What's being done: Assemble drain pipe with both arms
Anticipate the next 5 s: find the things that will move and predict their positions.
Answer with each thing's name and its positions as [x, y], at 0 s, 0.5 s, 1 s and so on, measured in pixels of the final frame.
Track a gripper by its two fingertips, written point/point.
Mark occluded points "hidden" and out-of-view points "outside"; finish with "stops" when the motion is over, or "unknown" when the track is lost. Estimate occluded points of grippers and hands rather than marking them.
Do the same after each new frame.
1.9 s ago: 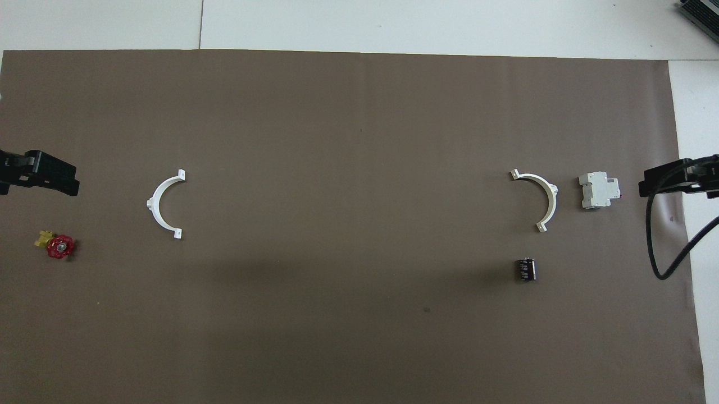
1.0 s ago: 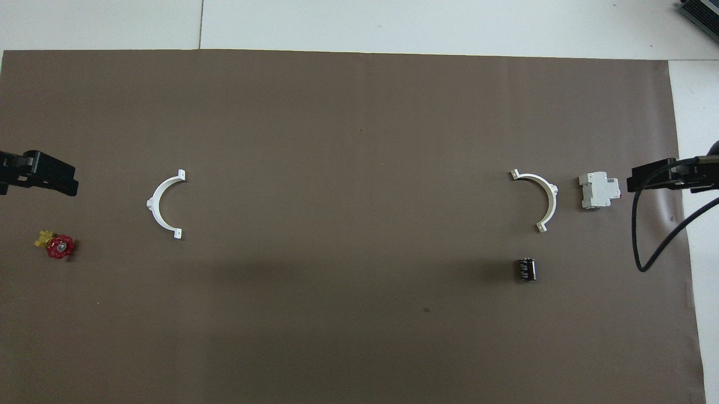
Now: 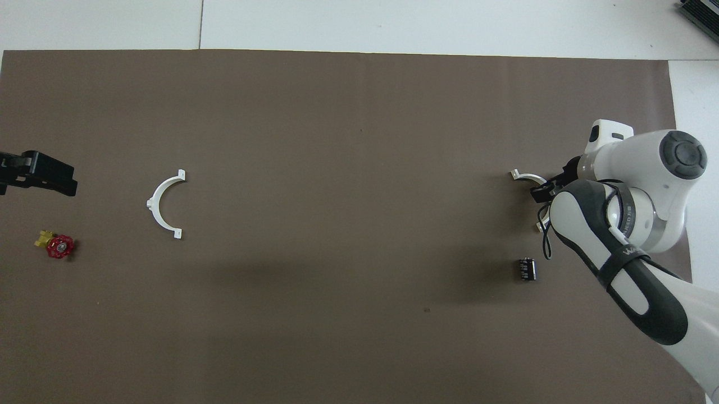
white half-ring pipe clamp: [536, 200] [535, 199] [529, 189] [451, 169] [395, 179] [353, 202] [348, 210] stops
robot's left gripper: [65, 187]/outside [65, 187]/outside [65, 187]/outside [65, 187]/outside [65, 187]/outside [65, 187]/outside [65, 187]/outside [65, 187]/outside [65, 187]/outside [95, 181]/[38, 184] [144, 185]/[98, 192]
robot's right gripper: [565, 169]/[535, 189] [559, 177]/[539, 193] [544, 174]/[537, 178] [457, 165]/[449, 166] [388, 180]/[380, 181] [365, 196]/[357, 198] [363, 202]/[355, 204] [363, 202]/[355, 204] [381, 191]/[345, 200] [477, 171]/[430, 174] [590, 187]/[539, 187]

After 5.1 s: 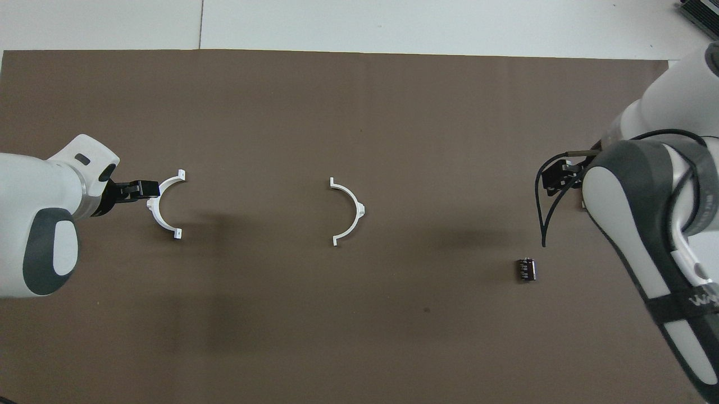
white half-ring pipe clamp: [166, 204] [166, 204] [166, 204] [166, 204] [166, 204] [166, 204] [171, 205] [194, 203] [256, 204] [303, 208] [306, 207]
robot's left gripper: [151, 192]/[107, 199] [155, 205]/[114, 215] [176, 199]/[137, 213] [174, 199]/[135, 213] [171, 201]/[143, 211] [169, 205]/[142, 212] [164, 210]/[152, 213] [179, 198]/[176, 198] [277, 211]/[274, 212] [291, 211]/[288, 212] [302, 215]/[300, 217]
robot's right gripper: [614, 191]/[563, 192] [694, 205]/[643, 206] [663, 196]/[607, 195] [712, 191]/[646, 189] outside/[654, 198] outside/[653, 200] [715, 198]/[649, 198] stops

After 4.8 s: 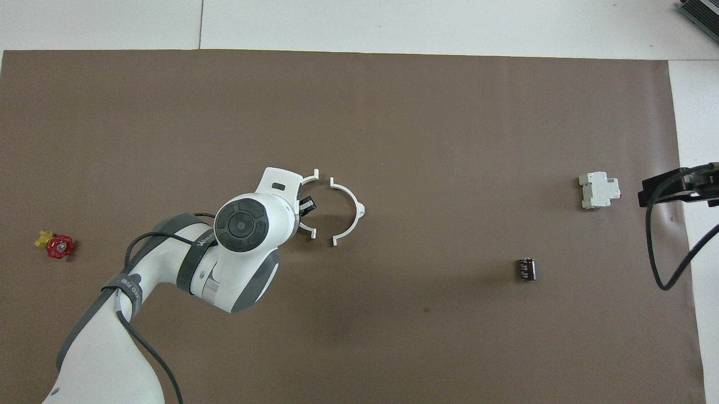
white half-ring pipe clamp: [301, 204] [314, 212] [316, 212] stops
robot's left gripper: [297, 212]/[294, 214] [307, 220]/[305, 222] [310, 222]/[308, 224] [314, 224]/[311, 226] [323, 216]/[299, 233] [306, 194]/[274, 220] [159, 181]/[105, 195] [58, 194]/outside [30, 187]/outside [33, 194]/outside [24, 192]/outside
robot's right gripper: [711, 199]/[646, 199] [711, 199]/[646, 199] [711, 199]/[646, 199] [711, 199]/[646, 199] [711, 199]/[646, 199] [711, 199]/[646, 199] [711, 199]/[646, 199] [711, 199]/[646, 199] [711, 199]/[646, 199] [704, 183]/[642, 181] [704, 184]/[643, 182]

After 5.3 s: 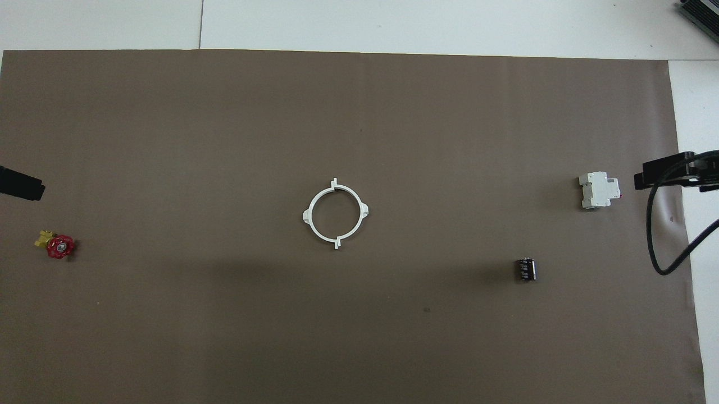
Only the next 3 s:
robot's left gripper: [30, 190]/outside [34, 189]/outside [35, 189]/outside [36, 188]/outside [52, 185]/outside stops

